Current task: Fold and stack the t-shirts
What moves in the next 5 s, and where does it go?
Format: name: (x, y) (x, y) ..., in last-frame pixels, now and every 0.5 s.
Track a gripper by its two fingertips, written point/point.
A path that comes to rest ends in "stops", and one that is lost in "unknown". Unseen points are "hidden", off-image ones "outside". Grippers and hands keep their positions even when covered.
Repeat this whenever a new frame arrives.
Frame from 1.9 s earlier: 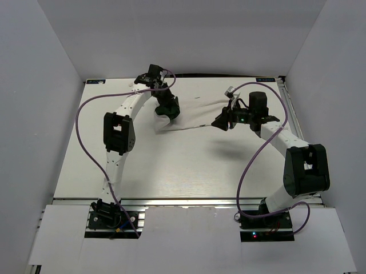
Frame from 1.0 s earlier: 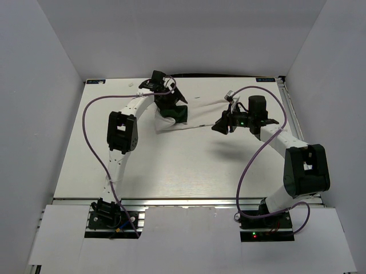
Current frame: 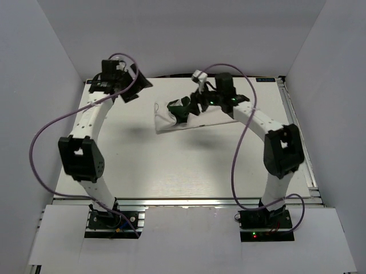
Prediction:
robot's left gripper: (140, 95)/(153, 85) (133, 125)/(146, 116) (132, 130)/(146, 120) (134, 131)/(148, 122) (147, 117)/(159, 108) (166, 117)/(177, 109) (166, 115)/(176, 107) (165, 120)/(176, 111) (164, 118)/(175, 109) (165, 97)/(174, 87) (172, 112)/(178, 102)
robot's right gripper: (185, 110)/(190, 102) (178, 111)/(186, 105) (179, 110)/(180, 110) (194, 117)/(195, 117) (194, 125)/(198, 124) (193, 108)/(193, 108) (179, 122)/(179, 122) (182, 127)/(182, 127) (183, 128)/(184, 127) (195, 103)/(196, 102) (223, 100)/(225, 100)

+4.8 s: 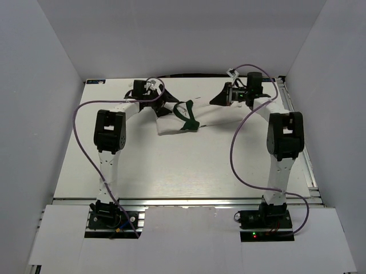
white t-shirt with green trim: (198, 114) (198, 114) (198, 114) (198, 114) (198, 114) (197, 113) (190, 111) (179, 112) (178, 114) (178, 116) (177, 118)
robot's left gripper: (171, 111)/(178, 101) (172, 106)/(178, 96) (151, 101)/(157, 91) (144, 118)/(150, 107) (143, 119)/(150, 108) (143, 120)/(150, 109) (143, 122)/(150, 112) (141, 123)/(148, 113) (141, 126)/(148, 116) (141, 128)/(148, 118) (141, 131)/(148, 121)
robot's right gripper: (210, 102)/(210, 102) (231, 95)/(241, 95) (233, 103)/(245, 104) (222, 105)/(235, 104) (226, 106)/(233, 105) (227, 105)/(228, 105) (209, 90)/(209, 90) (179, 96)/(179, 95) (176, 105)/(177, 105) (172, 110)/(173, 109) (159, 110)/(170, 110)

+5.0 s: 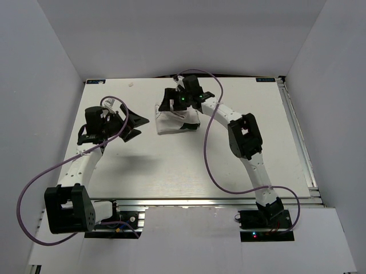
robot's left gripper: (141, 131)/(148, 121) (139, 132)/(147, 121) (140, 131)/(147, 120) (168, 139)/(175, 130) (166, 129)/(172, 121) (168, 127)/(173, 121) (171, 126)/(173, 124) (172, 122)/(172, 122) (163, 121)/(163, 121) (161, 121)/(161, 121) (160, 114)/(160, 114)
robot's right gripper: (159, 110)/(170, 110) (146, 110)/(155, 108) (180, 117)/(184, 105) (194, 115)/(200, 104) (198, 115)/(204, 105) (200, 114)/(207, 105) (201, 115)/(208, 106) (201, 115)/(208, 106) (201, 110)/(208, 105) (189, 120)/(193, 119) (186, 125)/(188, 124)

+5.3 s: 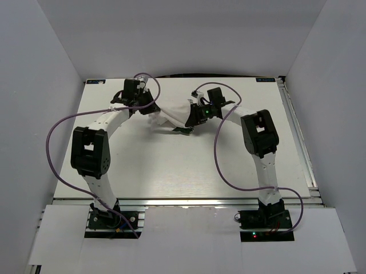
robot's left gripper: (159, 109)/(159, 109) (151, 125)/(157, 123) (148, 130)/(160, 125) (161, 139)/(164, 135) (157, 132)/(160, 126) (158, 132)/(159, 123) (161, 130)/(161, 123) (162, 129)/(161, 121) (164, 127)/(163, 118) (166, 127)/(164, 116) (168, 127)/(165, 115)

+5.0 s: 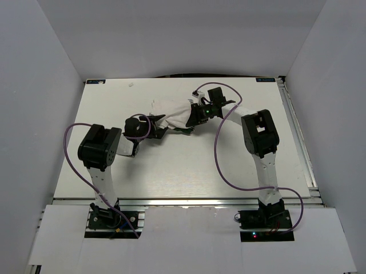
robot's left gripper: (168, 127)/(165, 115) (167, 131)/(164, 120) (166, 129)/(164, 119) (166, 125)/(165, 121) (158, 117)/(158, 115) (158, 111)/(159, 105) (151, 132)/(155, 118) (162, 137)/(165, 123) (164, 127)/(165, 119) stops

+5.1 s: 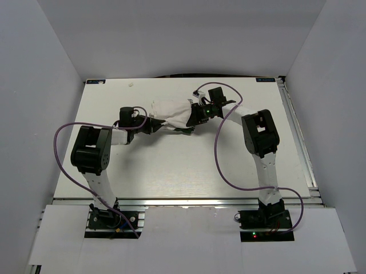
robot's left gripper: (165, 123)/(165, 121) (162, 122)/(162, 122) (157, 118)/(157, 118) (156, 127)/(157, 127) (153, 128)/(154, 127) (152, 127)/(154, 126) (152, 126)/(154, 125) (149, 124)/(154, 122) (149, 121)/(150, 121) (147, 117)/(151, 115) (160, 102)/(161, 101)
robot's right gripper: (187, 125)/(189, 125) (187, 125)/(189, 125) (188, 125)/(191, 125) (186, 125)/(191, 123) (178, 125)/(180, 114) (177, 131)/(178, 119) (177, 131)/(177, 125) (178, 130)/(178, 130) (180, 132)/(180, 132) (180, 135)/(180, 131) (179, 112)/(179, 112)

